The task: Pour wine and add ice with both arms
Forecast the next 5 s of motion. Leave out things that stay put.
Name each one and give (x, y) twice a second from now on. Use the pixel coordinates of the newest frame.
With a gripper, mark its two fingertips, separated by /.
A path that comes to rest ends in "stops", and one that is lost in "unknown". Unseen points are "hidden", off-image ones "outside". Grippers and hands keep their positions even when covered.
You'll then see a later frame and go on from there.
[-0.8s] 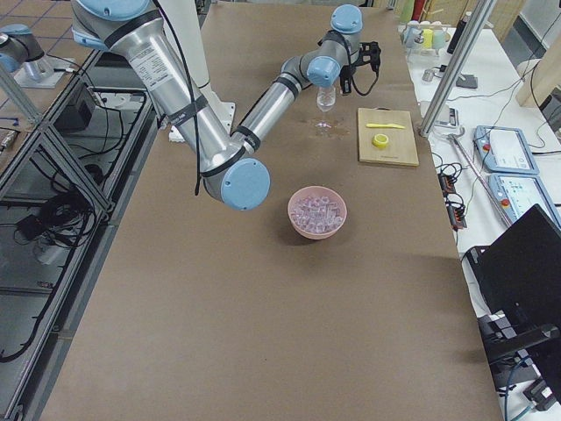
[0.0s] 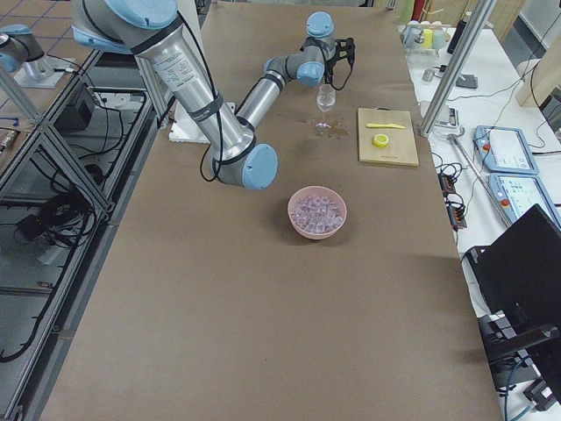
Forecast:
robot's right gripper: (329, 77)/(330, 84) (329, 78)/(329, 85) (328, 76)/(328, 87) (326, 66)/(326, 86) (339, 97)/(341, 119) (348, 178)/(355, 199) (357, 247)/(365, 274) (345, 280)/(348, 313) (342, 280)/(343, 313) (342, 259)/(343, 292) (341, 256)/(341, 288)

